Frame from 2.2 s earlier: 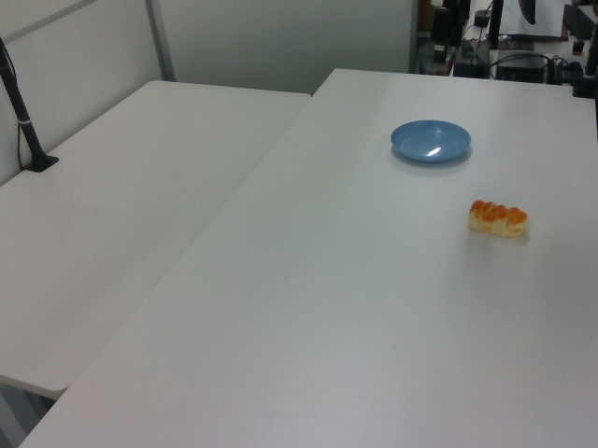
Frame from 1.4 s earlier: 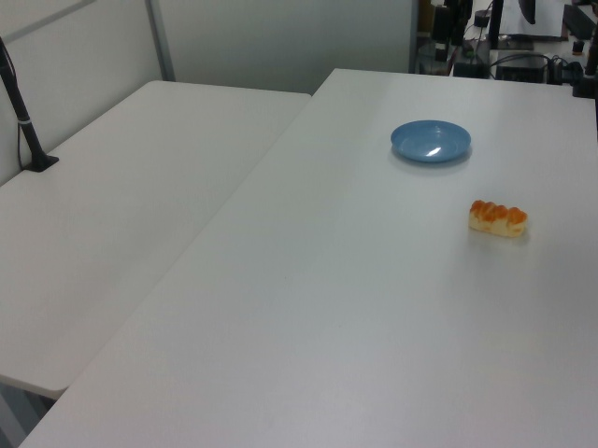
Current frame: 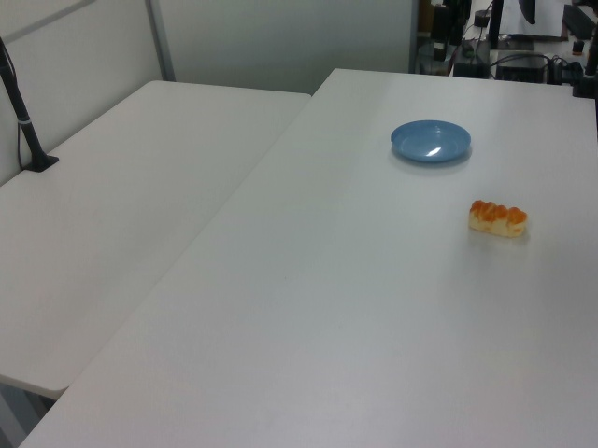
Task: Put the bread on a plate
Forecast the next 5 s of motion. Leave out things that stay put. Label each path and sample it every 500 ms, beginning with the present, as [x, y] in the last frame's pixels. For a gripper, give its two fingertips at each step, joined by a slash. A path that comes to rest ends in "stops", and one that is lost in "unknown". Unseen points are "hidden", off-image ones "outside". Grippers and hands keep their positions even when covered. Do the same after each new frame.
orange-topped bread roll: [498, 218] [498, 218] [498, 218] [498, 218] [498, 218] [498, 218] [498, 218] [498, 218] [495, 218] [490, 207] [481, 169]
gripper: [454, 47]/[439, 62] [453, 46]/[438, 61] [478, 50]/[467, 65] [517, 77]/[516, 93] [517, 127]/[519, 145] [503, 160]/[499, 180] [496, 197]/[492, 220] [496, 201]/[493, 224] [495, 211]/[492, 228] [487, 206]/[484, 220] [481, 164]/[476, 177]

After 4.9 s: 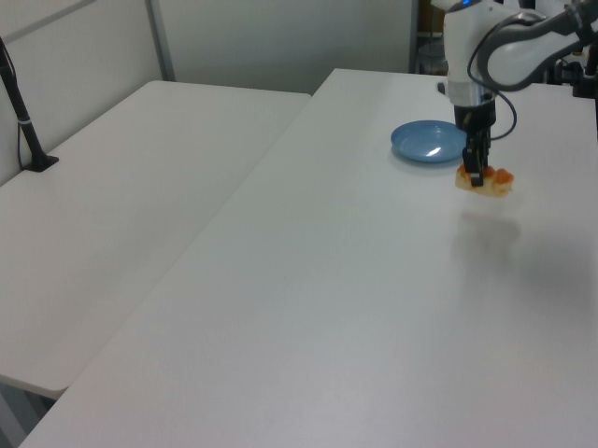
orange-topped bread roll: [484, 180] [473, 133] [451, 108] [435, 116] [430, 126] [429, 134] stops
gripper: [483, 175]/[478, 187] [471, 126]/[465, 136] [450, 103]/[444, 113] [433, 111]/[428, 121] [427, 124]/[422, 134] [431, 122]/[423, 138] [433, 101]/[420, 118] [450, 64]/[428, 76] [455, 44]/[432, 55] [440, 51]/[422, 64] [438, 53]/[423, 67]

